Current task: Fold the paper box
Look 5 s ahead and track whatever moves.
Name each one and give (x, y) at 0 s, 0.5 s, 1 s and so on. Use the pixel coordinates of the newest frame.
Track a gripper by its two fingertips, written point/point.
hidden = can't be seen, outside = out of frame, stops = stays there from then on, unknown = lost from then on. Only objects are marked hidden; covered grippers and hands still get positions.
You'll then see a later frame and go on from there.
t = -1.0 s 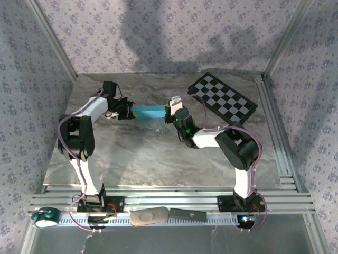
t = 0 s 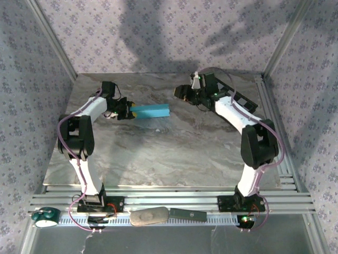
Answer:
teal paper box: (150, 111) (150, 111) (149, 110) (149, 110) (150, 115) (150, 120) (149, 125) stops
robot's left gripper: (136, 116)/(136, 111) (136, 116)/(136, 111) (136, 115)/(136, 110) (136, 115)/(136, 110) (136, 125)/(136, 115) (133, 145)/(135, 133) (116, 115)/(121, 107) (127, 120)/(131, 116) (132, 121)/(135, 118) (124, 124)/(134, 114) (90, 130)/(103, 117)
robot's right gripper: (174, 94)/(181, 97) (167, 108)/(172, 111) (169, 108)/(170, 109) (169, 108)/(169, 108) (171, 109)/(171, 110) (177, 120)/(180, 122) (177, 134)/(177, 134) (154, 145)/(154, 145) (148, 140)/(148, 140) (156, 139)/(162, 141) (220, 121)/(240, 128)

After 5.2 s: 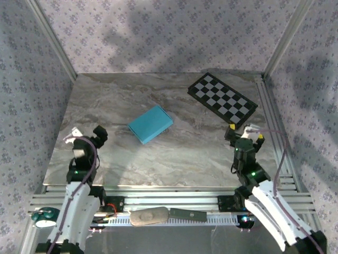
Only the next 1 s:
robot's left gripper: (84, 140)/(99, 128) (78, 139)/(95, 130) (87, 127)/(105, 121)
robot's right gripper: (234, 126)/(254, 133) (234, 130)/(253, 134) (226, 124)/(244, 125)

